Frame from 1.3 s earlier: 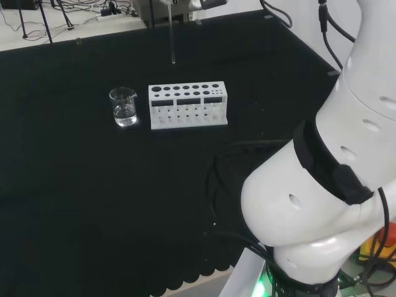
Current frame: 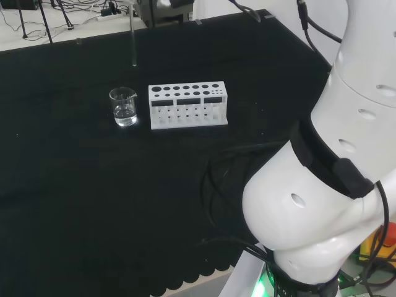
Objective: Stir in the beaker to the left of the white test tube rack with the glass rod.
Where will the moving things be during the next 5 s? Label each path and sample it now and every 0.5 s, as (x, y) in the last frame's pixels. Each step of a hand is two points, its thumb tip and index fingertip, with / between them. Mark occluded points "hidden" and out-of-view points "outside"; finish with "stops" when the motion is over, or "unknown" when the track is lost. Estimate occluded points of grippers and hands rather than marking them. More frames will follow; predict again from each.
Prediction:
glass rod: (132, 30) (124, 35) (117, 41) (112, 48) (119, 62) (121, 74) (121, 83) (117, 85) (120, 83) (123, 82) (116, 83)
robot hand: (134, 1)/(127, 2) (125, 6)/(119, 7) (117, 11)/(110, 13) (112, 18)/(105, 20) (118, 31)/(112, 33) (121, 45)/(114, 47) (120, 56)/(114, 58) (116, 58)/(110, 60) (118, 56)/(112, 57) (122, 55)/(115, 57) (113, 56)/(107, 57)

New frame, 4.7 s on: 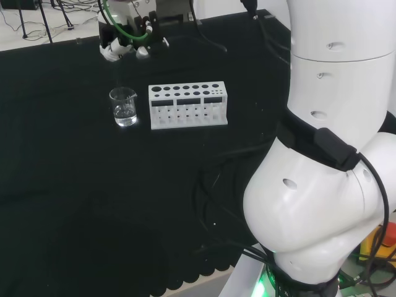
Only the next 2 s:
glass rod: (118, 84) (114, 83) (124, 79) (118, 80) (111, 80)
robot hand: (116, 56)/(110, 58) (111, 55)/(105, 57) (121, 50)/(115, 52) (114, 51)/(108, 53) (108, 52)/(101, 54)

